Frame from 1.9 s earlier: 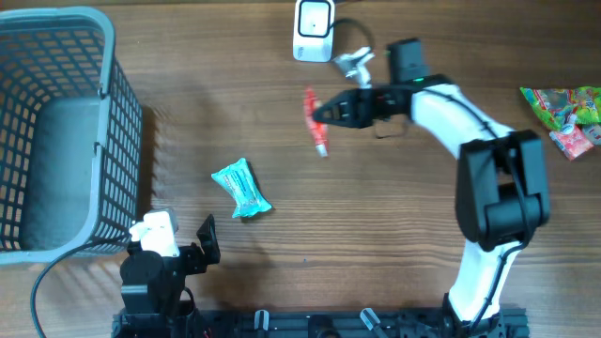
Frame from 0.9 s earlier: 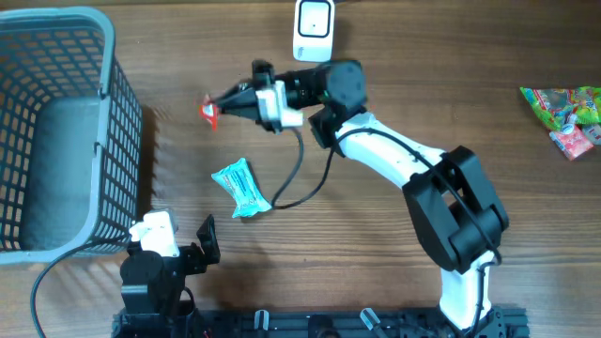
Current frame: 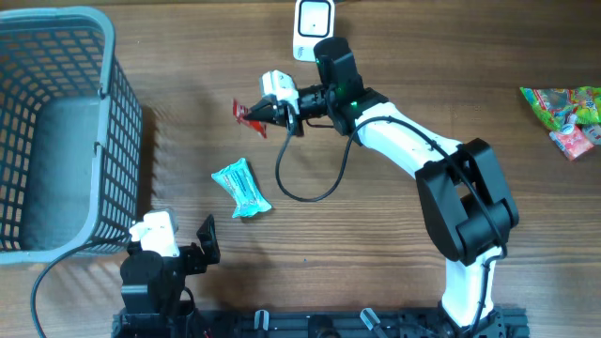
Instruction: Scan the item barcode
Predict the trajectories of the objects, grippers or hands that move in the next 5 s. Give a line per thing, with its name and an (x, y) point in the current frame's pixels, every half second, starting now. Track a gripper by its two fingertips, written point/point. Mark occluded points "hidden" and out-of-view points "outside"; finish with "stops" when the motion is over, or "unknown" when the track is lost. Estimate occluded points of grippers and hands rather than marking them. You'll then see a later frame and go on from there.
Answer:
red stick sachet: (249, 117) (262, 117) (267, 110) (276, 83) (286, 56) (293, 35) (333, 58) (449, 102) (508, 122) stops
robot's right gripper: (246, 115)/(246, 114) (260, 117)/(260, 116) (263, 111)/(263, 111) (262, 124)/(262, 124) (289, 28)/(290, 29) (297, 31)/(298, 31) (310, 35)/(310, 35) (511, 98)/(511, 98) (440, 75)/(477, 98) (226, 160)/(262, 146) (234, 193)/(265, 179)

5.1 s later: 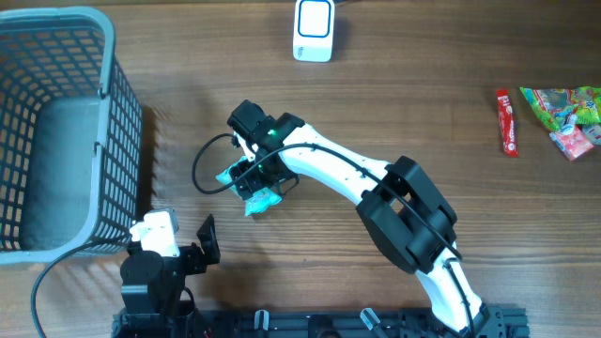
teal snack packet: (248, 186) (262, 164) (272, 129) (275, 131) (299, 150) (305, 143) (306, 67) (311, 44) (317, 34) (499, 115) (546, 166)
robot's right gripper: (241, 192)/(270, 179) (275, 184)/(278, 183) (273, 137)/(272, 135) (273, 131)/(276, 137) (299, 156)/(303, 161) (300, 139)/(304, 144) (301, 56)/(304, 60) outside (329, 24)/(333, 27) (511, 108)/(515, 112) (547, 155)/(558, 171)

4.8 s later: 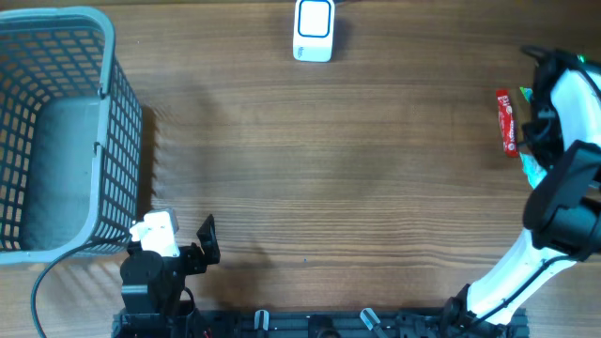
robot's left gripper: (162, 224)/(209, 218) (162, 224)/(209, 218) (162, 224)/(209, 218) (162, 224)/(209, 218) (162, 224)/(209, 218) (162, 224)/(209, 218) (162, 224)/(209, 218) (162, 224)/(209, 218) (164, 176)/(214, 179) stops
robot's right gripper: (552, 166)/(555, 170) (537, 97)/(572, 138) (523, 172)/(575, 201) (503, 215)/(576, 212) (461, 177)/(523, 160) (438, 169)/(488, 161) (429, 174)/(476, 170) stops

